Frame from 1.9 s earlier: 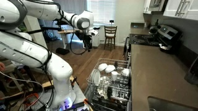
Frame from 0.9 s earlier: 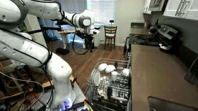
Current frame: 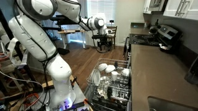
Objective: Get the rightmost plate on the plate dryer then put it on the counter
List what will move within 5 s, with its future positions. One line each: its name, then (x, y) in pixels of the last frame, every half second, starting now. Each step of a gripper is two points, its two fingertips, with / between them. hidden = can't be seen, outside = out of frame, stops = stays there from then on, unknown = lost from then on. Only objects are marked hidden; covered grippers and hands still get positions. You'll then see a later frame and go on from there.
gripper: (109, 51)/(102, 51) (112, 54)/(105, 53) (109, 58)/(102, 56) (108, 60)/(101, 58) (107, 61)/(101, 59) (109, 66)/(102, 64) (108, 68)/(102, 66) (105, 69)/(99, 66) (103, 71)/(97, 68) (102, 73)/(96, 69) (101, 73)/(97, 70)

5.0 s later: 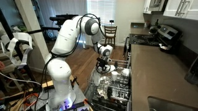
white plate: (97, 77) (97, 77) (97, 77) (97, 77) (98, 76) (98, 76) (98, 75) (98, 75) (100, 73) (103, 71) (104, 71)
gripper: (101, 73)/(97, 70) (100, 73)/(97, 71) (99, 72)/(98, 72) (99, 72)/(98, 72) (99, 71)/(99, 70) (100, 69)/(99, 69) (99, 69)/(99, 68) (99, 68)/(99, 68) (99, 66)/(99, 66) (103, 64)/(102, 64) (103, 64)/(102, 64)

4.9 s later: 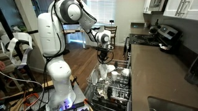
white plate: (104, 71) (106, 70) (109, 69) (111, 69) (111, 69) (113, 68) (114, 66) (115, 65) (115, 63) (116, 62) (117, 61)
gripper: (103, 64)/(102, 64) (104, 64)/(103, 64) (105, 63)/(105, 63) (108, 62)/(107, 62) (107, 63)/(107, 63) (109, 62)/(108, 62) (110, 61)/(110, 61) (110, 60)/(110, 60) (109, 58)/(109, 58) (110, 57)/(110, 57) (111, 56)/(111, 57)

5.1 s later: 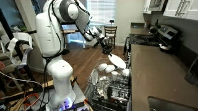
white plate: (117, 61) (120, 61) (120, 62) (121, 63) (124, 62) (127, 62) (128, 62) (129, 63) (130, 64) (132, 64) (134, 65)
gripper: (112, 56)/(111, 57) (114, 56)/(113, 56) (113, 57)/(113, 57) (115, 59)/(115, 59) (117, 58)/(117, 58) (120, 58)/(119, 58) (122, 59)/(121, 59) (122, 59)/(121, 59) (122, 60)/(122, 60) (124, 60)/(124, 60) (127, 61)/(126, 61)

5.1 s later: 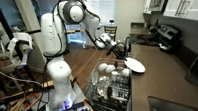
white plate: (135, 65) (134, 66) (134, 66) (135, 66) (136, 66) (139, 67) stops
gripper: (127, 61)/(127, 61) (127, 62)/(126, 62) (126, 62)/(126, 63) (127, 62)/(127, 62) (129, 62)/(128, 62) (131, 63)/(130, 63) (132, 63)/(131, 63) (132, 63)/(131, 63) (131, 63)/(131, 63) (131, 63)/(129, 64) (130, 63)/(128, 64)

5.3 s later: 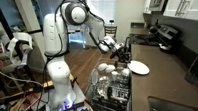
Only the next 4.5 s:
gripper: (131, 63)/(128, 65) (131, 65)/(130, 66) (133, 64)/(129, 66) (133, 63)/(128, 66) (133, 64)/(129, 67) (134, 65)/(130, 68) (135, 65)/(130, 68) (133, 63)/(128, 66) (127, 60)/(123, 62) (124, 57)/(118, 61)

